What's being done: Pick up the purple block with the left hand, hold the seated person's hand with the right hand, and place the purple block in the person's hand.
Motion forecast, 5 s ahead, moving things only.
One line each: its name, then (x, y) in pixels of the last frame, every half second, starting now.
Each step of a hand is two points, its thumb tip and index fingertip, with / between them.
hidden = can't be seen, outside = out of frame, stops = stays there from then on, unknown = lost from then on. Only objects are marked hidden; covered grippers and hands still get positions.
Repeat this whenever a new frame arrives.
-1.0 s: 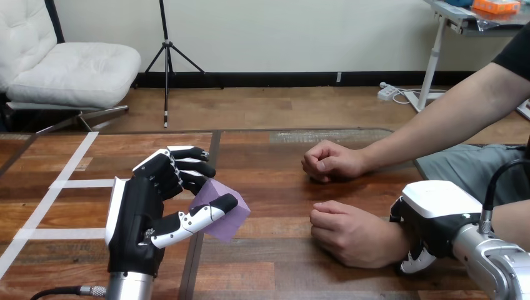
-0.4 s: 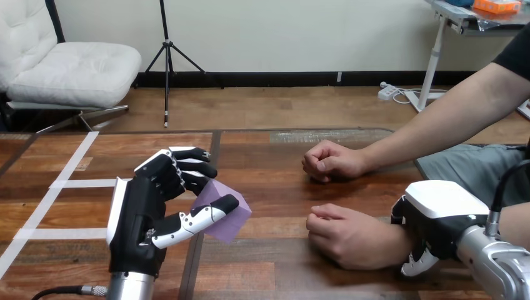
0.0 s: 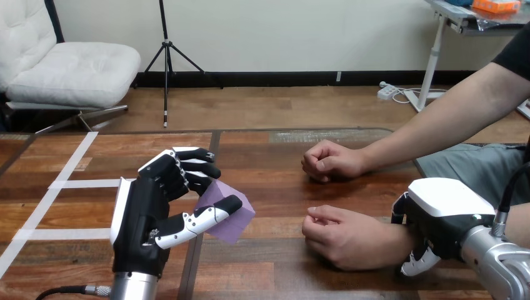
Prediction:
purple block: (225, 212) (231, 213) (235, 216) (242, 218) (249, 219) (254, 220) stops
left robot hand: (240, 201)/(213, 157) (246, 203)/(219, 158) (254, 206)/(229, 159) (262, 208)/(237, 160) (270, 210)/(246, 161) (276, 212)/(253, 162) (276, 212)/(253, 161) (276, 212)/(253, 161) (278, 213)/(255, 161) (282, 215)/(260, 163) (286, 217)/(264, 164)
right robot hand: (402, 272)/(393, 224) (391, 264)/(388, 215) (383, 251)/(380, 200) (376, 251)/(371, 198) (369, 251)/(362, 197) (362, 250)/(354, 196) (356, 250)/(348, 196) (350, 249)/(342, 196) (346, 249)/(338, 196) stops
human hand on the left: (309, 211)/(305, 222) (296, 215)/(288, 224) (286, 188)/(258, 237) (286, 185)/(253, 247) (287, 181)/(248, 257) (285, 179)/(243, 263) (272, 185)/(235, 257) (260, 191)/(228, 251) (253, 196)/(224, 248) (254, 199)/(226, 250) (254, 202)/(227, 252)

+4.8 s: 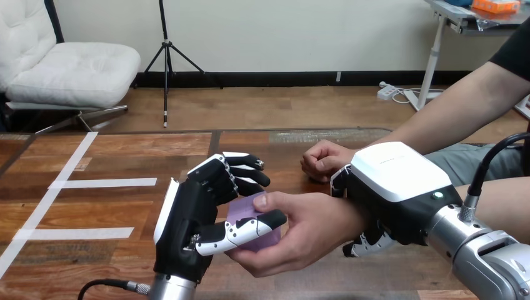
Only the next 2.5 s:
left robot hand: (285, 216)/(263, 164) (287, 219)/(266, 164) (289, 222)/(269, 163) (299, 235)/(282, 158) (299, 239)/(278, 144) (297, 242)/(269, 136)
right robot hand: (344, 250)/(335, 197) (346, 252)/(332, 198) (348, 253)/(330, 198) (346, 253)/(326, 196) (345, 255)/(324, 195) (344, 256)/(324, 180)
human hand on the left: (254, 201)/(227, 251) (255, 203)/(228, 253) (255, 205)/(229, 255) (254, 201)/(234, 255) (259, 208)/(242, 259) (262, 209)/(245, 261)

